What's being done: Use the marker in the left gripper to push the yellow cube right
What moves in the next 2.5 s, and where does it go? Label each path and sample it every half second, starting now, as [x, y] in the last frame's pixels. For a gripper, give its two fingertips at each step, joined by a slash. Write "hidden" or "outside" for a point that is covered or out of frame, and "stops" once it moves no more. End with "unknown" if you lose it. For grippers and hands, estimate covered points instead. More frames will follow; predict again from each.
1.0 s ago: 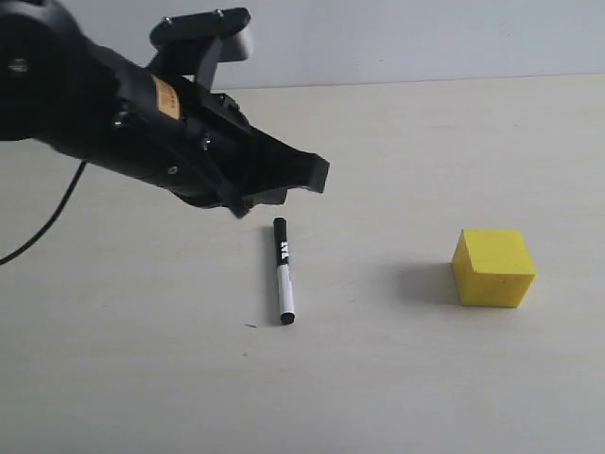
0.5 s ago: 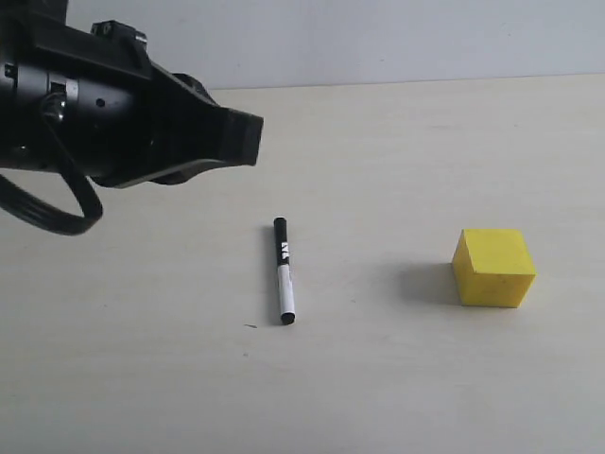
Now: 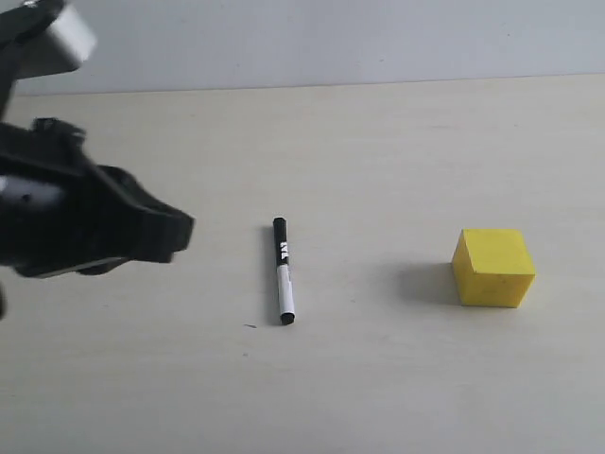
robot's left gripper: [176, 234]/[177, 234] outside outside outside outside outside

